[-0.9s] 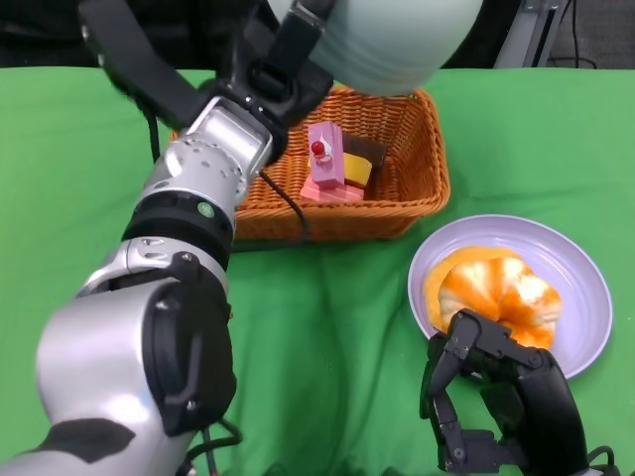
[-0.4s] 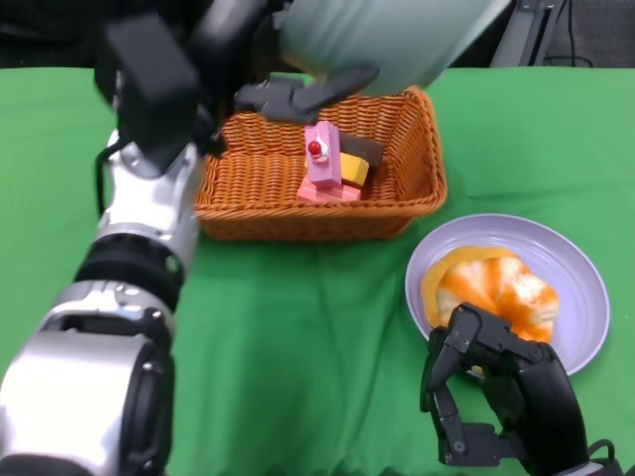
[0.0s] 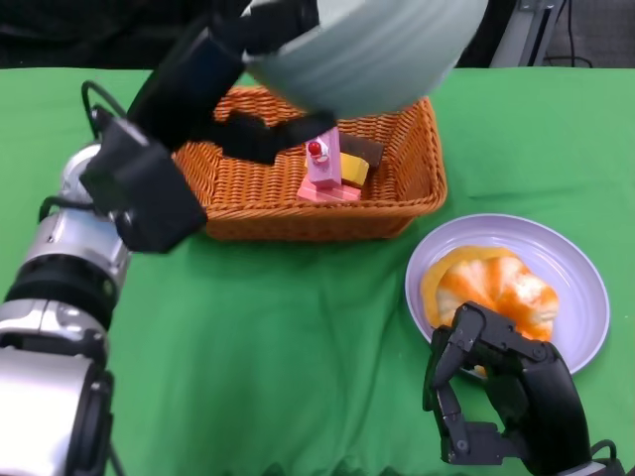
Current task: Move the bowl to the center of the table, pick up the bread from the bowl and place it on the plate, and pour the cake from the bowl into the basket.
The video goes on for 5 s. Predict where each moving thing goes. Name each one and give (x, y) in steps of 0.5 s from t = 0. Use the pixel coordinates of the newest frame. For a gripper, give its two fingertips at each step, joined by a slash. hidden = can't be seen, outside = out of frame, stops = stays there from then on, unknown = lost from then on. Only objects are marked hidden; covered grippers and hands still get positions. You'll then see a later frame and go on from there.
pale green bowl: (363, 20) (331, 59) (320, 126) (307, 225) (296, 292) (291, 311) (286, 329) stops
left black three-fingered gripper: (334, 119)/(316, 22) (296, 181)/(313, 136) (270, 241)/(285, 231) (243, 318)/(256, 310) (226, 372)/(239, 364) (225, 390)/(240, 382) (224, 409)/(242, 401) (234, 369)/(254, 348) (245, 330)/(265, 296) (252, 298)/(272, 267) (250, 301)/(265, 329)
right black three-fingered gripper: (437, 383)/(427, 410) (440, 381)/(429, 408) (443, 379)/(433, 406) (445, 377)/(435, 405) (447, 376)/(437, 405) (448, 376)/(438, 406) (449, 377)/(439, 407) (447, 376)/(437, 406) (446, 375)/(436, 405) (445, 371)/(436, 402) (443, 362)/(434, 388)

